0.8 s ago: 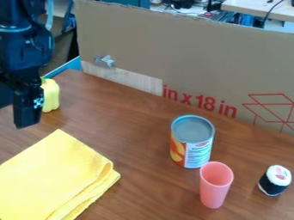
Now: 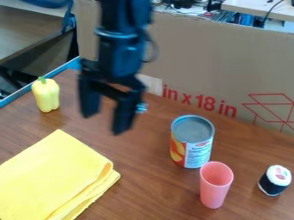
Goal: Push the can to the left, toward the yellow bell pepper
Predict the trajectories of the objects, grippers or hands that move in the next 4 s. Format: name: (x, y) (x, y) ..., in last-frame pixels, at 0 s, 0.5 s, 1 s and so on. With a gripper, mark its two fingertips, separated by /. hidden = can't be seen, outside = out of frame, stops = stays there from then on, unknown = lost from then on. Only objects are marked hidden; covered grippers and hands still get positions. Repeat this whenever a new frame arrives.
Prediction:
tin can with peach label: (192, 142) (192, 142) (192, 142) (179, 137) (156, 130) (134, 123) (108, 113) (96, 107) (96, 107)
black robot gripper: (89, 116)/(119, 133) (146, 127)/(179, 141) (202, 138)/(238, 149) (209, 138)/(244, 148) (182, 131)/(215, 140) (155, 124)/(186, 133) (125, 108)/(153, 117) (116, 97)/(143, 106) (121, 97)/(148, 107)

